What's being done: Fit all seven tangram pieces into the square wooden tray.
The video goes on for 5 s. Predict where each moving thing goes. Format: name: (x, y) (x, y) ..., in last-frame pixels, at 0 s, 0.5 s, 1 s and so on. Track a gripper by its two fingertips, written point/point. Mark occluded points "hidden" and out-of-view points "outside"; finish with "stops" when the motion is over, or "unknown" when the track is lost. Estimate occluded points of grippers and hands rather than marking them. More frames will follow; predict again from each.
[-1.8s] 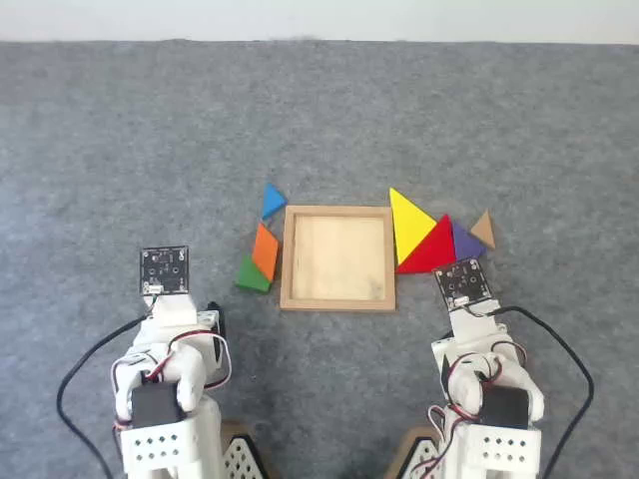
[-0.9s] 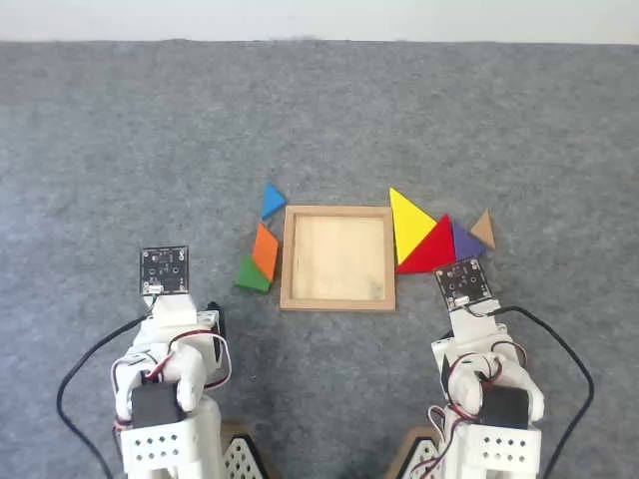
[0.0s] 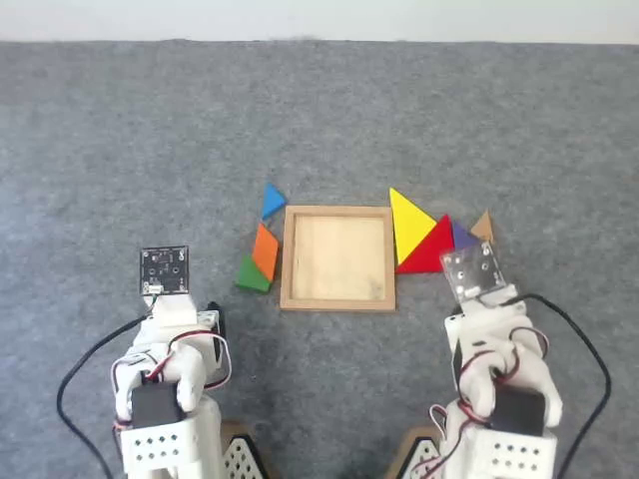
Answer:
red large triangle: (432, 250) (432, 250) (432, 250) (450, 251) (451, 258) (448, 261) (444, 261) (448, 260) (457, 254) (461, 248) (442, 249)
tan small triangle: (484, 231) hidden hidden hidden hidden hidden hidden hidden hidden hidden (492, 215)
right gripper: (468, 323)/(477, 320) (457, 226)/(467, 226) (418, 230)/(428, 231) (446, 228)/(456, 229) (451, 240)/(463, 241) (446, 245)/(465, 248) (439, 246)/(464, 253) (438, 252)/(464, 257) (445, 250)/(466, 252) (452, 235)/(472, 234) (427, 242)/(449, 238)

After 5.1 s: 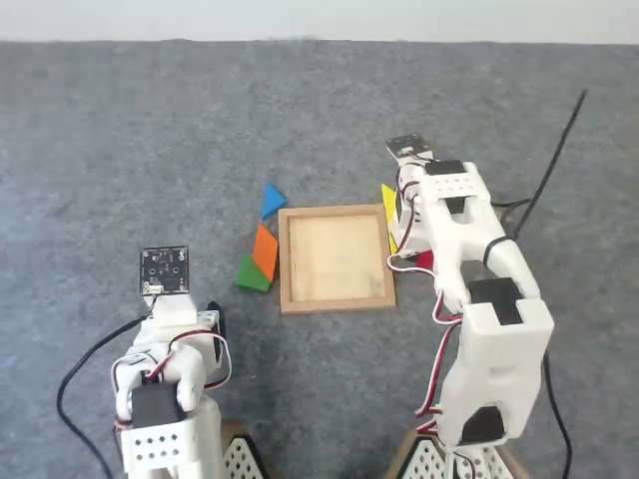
red large triangle: (437, 249) (441, 266) (443, 273) (442, 274) (441, 275) (440, 275) (438, 274) stops
right gripper: (420, 244)/(442, 239) (425, 261)/(452, 256) (426, 271)/(456, 266) (426, 273)/(455, 269) (428, 271)/(451, 268) (426, 269)/(447, 266) (424, 267)/(443, 264) (424, 265)/(444, 262) (424, 263)/(451, 259) (423, 268)/(450, 263) (424, 268)/(444, 265)

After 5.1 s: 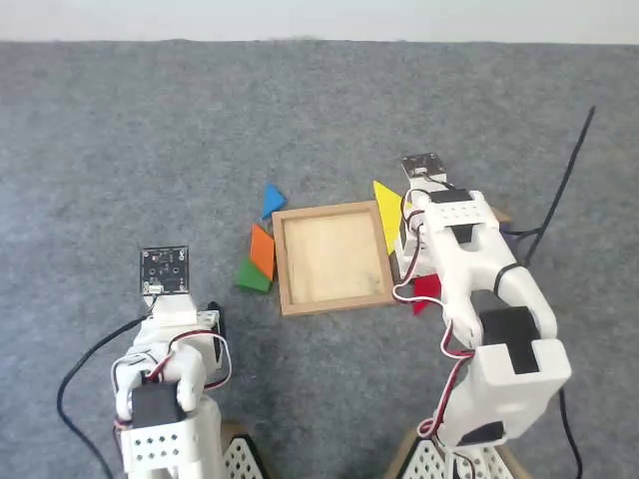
red large triangle: (434, 278) (431, 289) (429, 290) (427, 290) (390, 272) (353, 253) (335, 250) (321, 250) (327, 246) (315, 252) (323, 252)
right gripper: (424, 267)/(443, 264) (425, 258)/(452, 254) (422, 270)/(441, 267) (418, 282)/(430, 280) (382, 263)/(394, 261) (345, 244)/(357, 241) (326, 241)/(338, 238) (312, 241)/(324, 238) (321, 237)/(333, 235) (308, 252)/(320, 246) (317, 251)/(329, 246)

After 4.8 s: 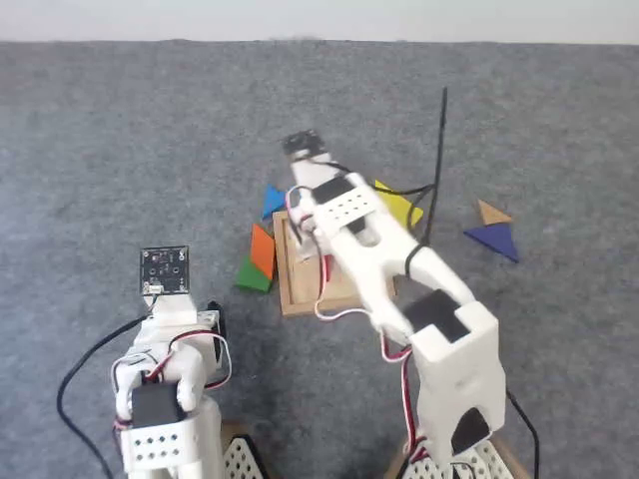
red large triangle: (329, 249) (313, 255) (315, 259) (317, 258) (316, 258) (305, 262) (298, 266) stops
right gripper: (323, 247)/(334, 243) (309, 255)/(321, 250) (303, 254)/(321, 249) (327, 243)/(340, 239) (344, 237)/(354, 234) (330, 249)/(339, 246) (325, 247)/(334, 244) (360, 229)/(369, 226) (394, 211)/(403, 207) (403, 209)/(414, 204) (406, 211)/(417, 205)

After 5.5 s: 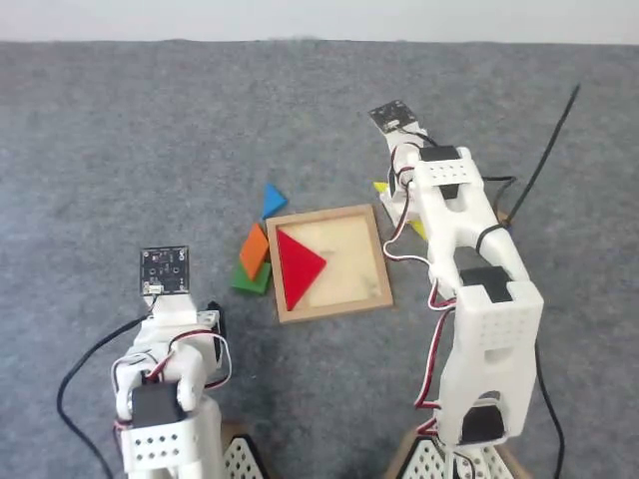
yellow large triangle: (411, 205) (416, 203) (420, 201) (420, 207) (423, 220) (432, 251) (432, 254) (432, 254) (432, 254) (432, 253) (434, 248)
right gripper: (408, 213)/(421, 206) (417, 216)/(433, 205) (424, 221)/(442, 206) (420, 210)/(435, 199) (417, 205)/(429, 198) (424, 232)/(435, 224) (432, 245)/(444, 230) (436, 259)/(444, 235) (436, 264)/(443, 237) (439, 258)/(445, 235) (439, 245)/(446, 230)

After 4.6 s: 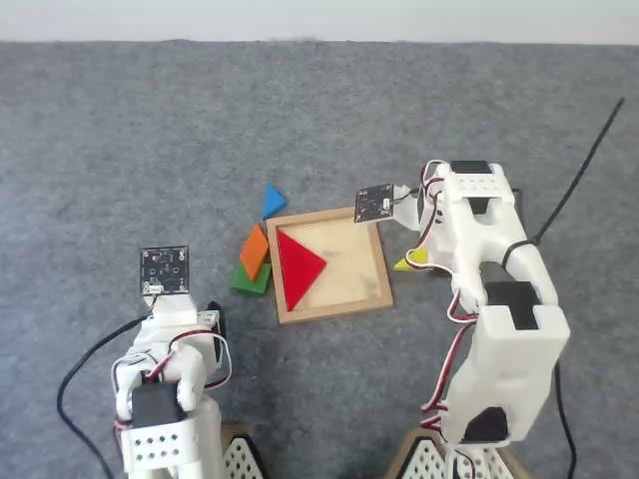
red large triangle: (298, 266) (298, 266) (298, 266) (298, 266) (298, 266) (298, 266) (297, 267) (288, 269) (284, 270) stops
yellow large triangle: (432, 252) (434, 246) (432, 250) (432, 250) (432, 250) (432, 250) (422, 234) (412, 234) (405, 235) stops
square wooden tray: (329, 263) (329, 263) (329, 263) (329, 263) (329, 263) (329, 263) (329, 264) (320, 263) (315, 261) stops
orange parallelogram: (254, 251) (254, 251) (254, 251) (254, 251) (254, 251) (254, 251) (253, 252) (232, 256) (220, 257) stops
green square: (251, 276) (251, 276) (251, 276) (251, 276) (251, 276) (251, 276) (250, 277) (243, 281) (240, 283) stops
right gripper: (439, 256)/(445, 235) (439, 242)/(446, 229) (420, 235)/(432, 222) (432, 244)/(445, 222) (439, 253)/(453, 224) (435, 265)/(447, 235) (428, 245)/(439, 218) (413, 244)/(429, 218) (405, 243)/(423, 219) (400, 244)/(417, 219) (398, 245)/(414, 220)

